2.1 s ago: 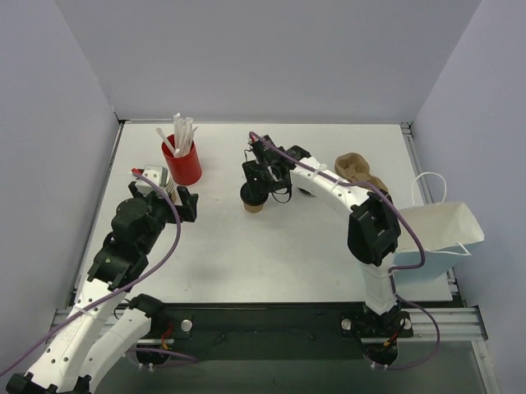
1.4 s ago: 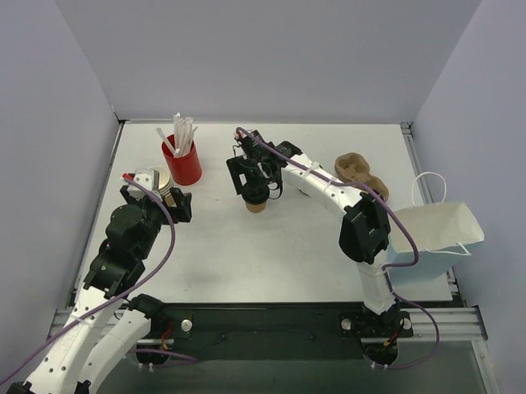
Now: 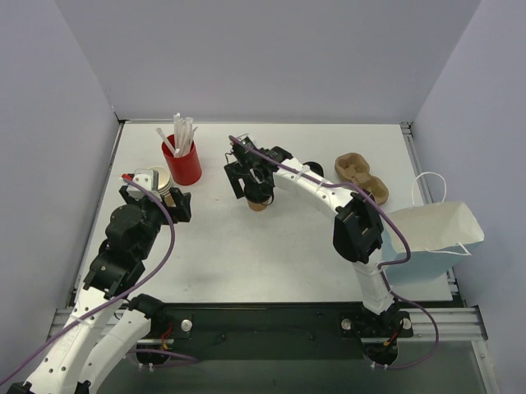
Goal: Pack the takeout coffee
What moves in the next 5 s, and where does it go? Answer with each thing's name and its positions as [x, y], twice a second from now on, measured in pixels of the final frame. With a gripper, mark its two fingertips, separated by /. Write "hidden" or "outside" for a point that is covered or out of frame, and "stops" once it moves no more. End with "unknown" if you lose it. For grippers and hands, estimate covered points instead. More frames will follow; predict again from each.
brown coffee cup with black lid: [258, 195] [258, 195] [258, 195] [261, 195] [278, 197] [304, 201] [314, 202] stops
light blue paper bag: [430, 241] [430, 241] [430, 241] [430, 241] [428, 242] [419, 244] [419, 244] [419, 244] [419, 244] [414, 245] [391, 249]
robot's right gripper: [241, 193]/[264, 183] [241, 190]/[265, 180] [244, 189]/[266, 180] [247, 190]/[265, 183] [269, 192]/[286, 187] [295, 195]/[313, 193] [303, 197]/[325, 195] [318, 180]/[344, 178] [374, 208]/[398, 208] [380, 229]/[385, 229] [364, 232]/[364, 232]

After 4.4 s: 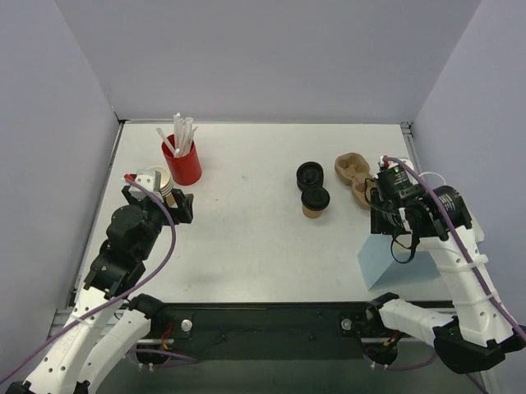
light blue paper bag: [419, 244] [397, 248] [355, 246] [320, 236] [290, 225] [260, 213] [259, 213] [259, 213] [259, 213] [257, 206] [256, 205]
robot's left gripper: [160, 192]/[191, 194] [160, 192]/[191, 194] [152, 193]/[184, 192] [124, 201]/[157, 190] [124, 201]/[157, 191] [132, 199]/[164, 192] [156, 194]/[184, 189] [193, 201]/[210, 196] [201, 208]/[219, 204] [213, 196]/[214, 196] [209, 192]/[216, 193]
robot's right gripper: [378, 228]/[389, 228] [373, 230]/[373, 230] [327, 232]/[327, 232] [260, 204]/[260, 204] [221, 189]/[221, 189] [215, 176]/[226, 175] [291, 145]/[305, 143] [314, 171]/[328, 170] [322, 186]/[335, 184] [320, 190]/[334, 188] [330, 174]/[344, 174]

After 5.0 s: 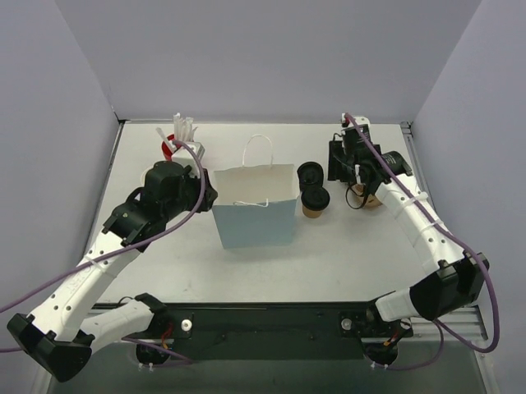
robot's left gripper: [208, 192]/[217, 194] [195, 186]/[217, 185] [191, 186]/[215, 186] [192, 192]/[216, 191] [192, 194]/[216, 192] stops
robot's right gripper: [333, 173]/[348, 173] [362, 178]/[377, 178] [365, 171]/[377, 170] [354, 177]/[365, 176] [354, 179]/[365, 178] [355, 178]/[367, 176] [356, 179]/[367, 178] [357, 178]/[365, 177] stops

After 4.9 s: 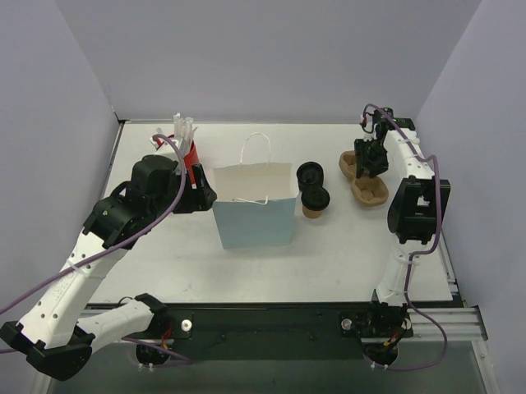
brown pulp cup carrier: [363, 177] [362, 183] [362, 184] [365, 175] [369, 172] [369, 177] [369, 160] [343, 139] [272, 128] [263, 157] [256, 184]
robot's left gripper: [192, 197]/[215, 195] [191, 197]/[215, 196] [190, 197]/[214, 196] [189, 197]/[213, 196] [190, 198]/[214, 198] [190, 198]/[214, 198] [190, 198]/[214, 198] [189, 197]/[213, 196] [192, 190]/[210, 186] [204, 193]/[211, 191] [212, 187]/[212, 187]
robot's right gripper: [359, 176]/[368, 176] [355, 180]/[369, 179] [355, 181]/[367, 180] [359, 176]/[367, 175] [363, 175]/[371, 176] [365, 179]/[372, 180] [365, 174]/[372, 176] [347, 123]/[355, 123] [265, 135]/[272, 130] [257, 165]/[261, 158] [256, 190]/[259, 182]

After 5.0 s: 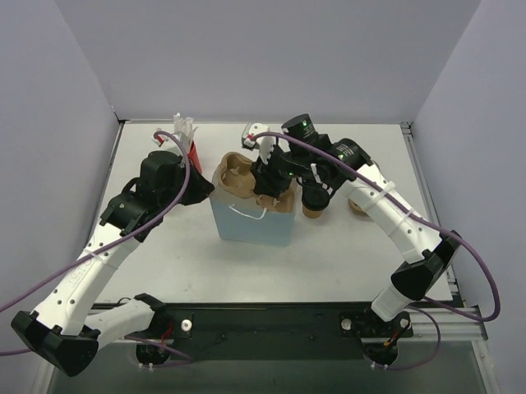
light blue paper bag: [254, 205] [256, 207] [256, 208] [256, 210] [257, 211] [257, 211] [257, 210] [256, 209] [251, 201] [244, 201] [242, 203]
brown pulp cup carrier: [256, 184] [256, 189] [256, 195] [256, 203] [257, 211] hidden hidden hidden hidden hidden hidden
robot's left gripper: [211, 186]/[211, 186] [212, 190]/[212, 190] [213, 192]/[213, 192] [213, 192]/[213, 192] [214, 194]/[216, 194] [205, 198]/[218, 196] [204, 186]/[220, 185] [211, 185]/[217, 185] [209, 176]/[209, 176] [202, 178]/[212, 178] [189, 182]/[207, 181]
robot's right gripper: [256, 189]/[259, 181] [256, 195]/[259, 187] [256, 204]/[259, 197] [260, 213]/[263, 205] [261, 219]/[265, 206] [258, 218]/[265, 202] [263, 178]/[279, 165] [298, 181]/[317, 177] [290, 176]/[290, 176] [282, 173]/[293, 171] [310, 160]/[328, 159]

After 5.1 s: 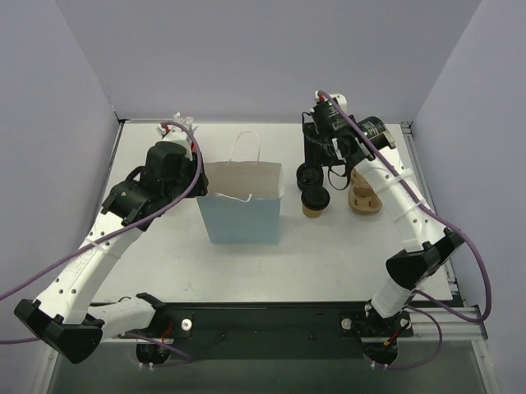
brown coffee cup with black lid: [314, 202] [314, 202] [314, 202] [314, 202] [316, 203] [316, 203] [319, 201] [323, 191] [328, 151] [293, 164] [259, 178]
robot's left gripper: [190, 182]/[207, 182] [193, 186]/[205, 186] [202, 186]/[202, 186] [208, 186]/[208, 186] [208, 186]/[208, 186] [208, 185]/[208, 185] [196, 182]/[209, 182] [190, 180]/[204, 179] [195, 181]/[207, 181] [201, 178]/[202, 178] [206, 178]/[206, 178]
robot's right gripper: [312, 162]/[331, 161] [310, 181]/[332, 179] [303, 187]/[325, 182] [305, 199]/[325, 191] [307, 199]/[327, 191] [308, 203]/[328, 193] [309, 202]/[326, 194] [316, 193]/[335, 185] [326, 154]/[349, 145] [295, 161]/[316, 144] [260, 192]/[274, 171]

